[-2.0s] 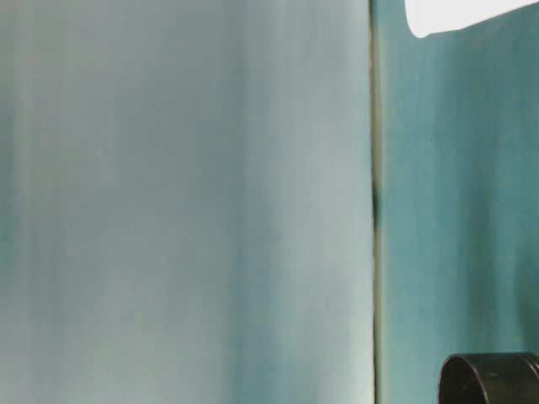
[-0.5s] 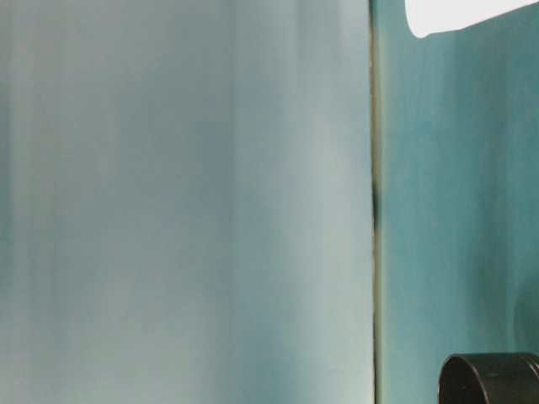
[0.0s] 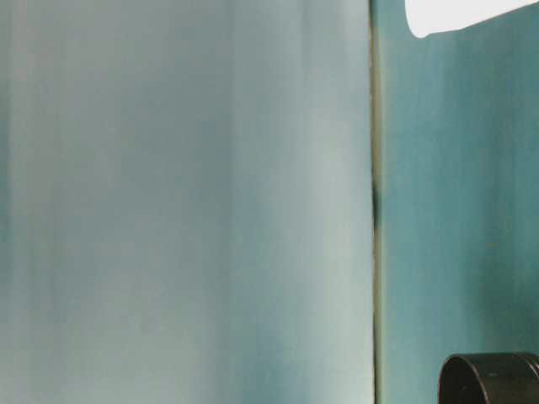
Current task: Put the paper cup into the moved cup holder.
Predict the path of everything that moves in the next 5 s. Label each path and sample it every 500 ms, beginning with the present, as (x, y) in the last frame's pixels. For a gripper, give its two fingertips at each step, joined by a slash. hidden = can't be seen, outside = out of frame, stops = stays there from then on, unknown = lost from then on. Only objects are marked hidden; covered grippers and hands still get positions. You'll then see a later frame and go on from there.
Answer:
black metal cup holder with handle: (492, 387) (492, 387) (492, 387) (492, 387) (492, 387) (491, 387) (489, 379) (459, 303) (452, 204) (477, 164) (487, 174)
left gripper: outside outside outside outside outside outside outside (410, 353)/(423, 359) (403, 264)/(416, 270) (433, 223)/(446, 227) (473, 240)/(488, 243)

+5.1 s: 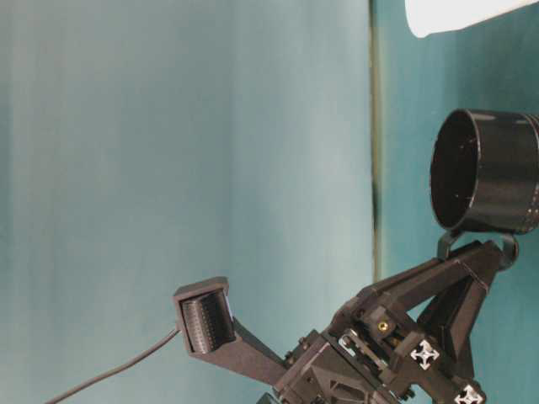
white paper cup: (459, 10) (459, 10) (459, 10) (459, 10) (459, 10) (459, 10) (459, 10) (459, 10) (452, 9) (368, 25) (316, 95)
left gripper: (479, 244)/(495, 247) (475, 242)/(505, 243) (471, 246)/(519, 247) (455, 279)/(496, 286) (407, 341)/(442, 352) (364, 398)/(396, 402) outside outside outside outside outside
right gripper: outside outside outside outside outside outside outside outside outside (302, 27)/(299, 24) (305, 89)/(301, 85)

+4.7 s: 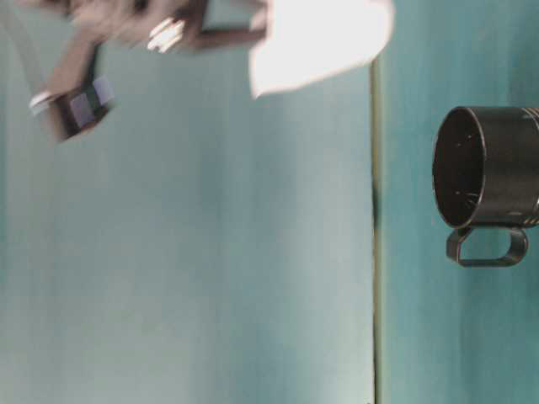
white paper cup: (317, 35) (316, 134) (359, 142) (402, 150) (445, 158) stops
right gripper: (302, 27)/(299, 24) (307, 130)/(303, 126) (350, 138)/(347, 135) (394, 146)/(390, 143) (438, 154)/(434, 151) (445, 165)/(435, 159) (446, 171)/(427, 153) (417, 173)/(405, 154) (349, 150)/(345, 133) (291, 130)/(294, 115) (270, 128)/(279, 113)

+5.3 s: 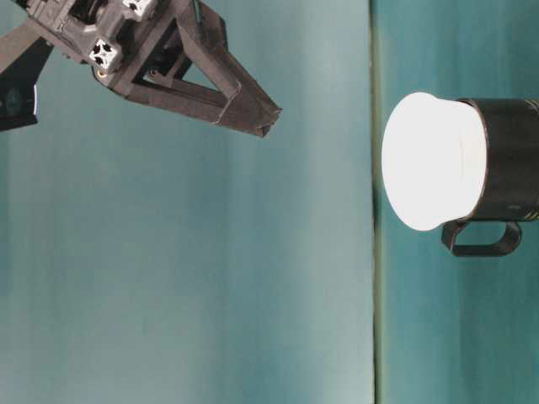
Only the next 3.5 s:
right gripper: (270, 128)/(279, 113) (270, 128)/(279, 113) (274, 124)/(283, 109) (279, 118)/(288, 103) stops

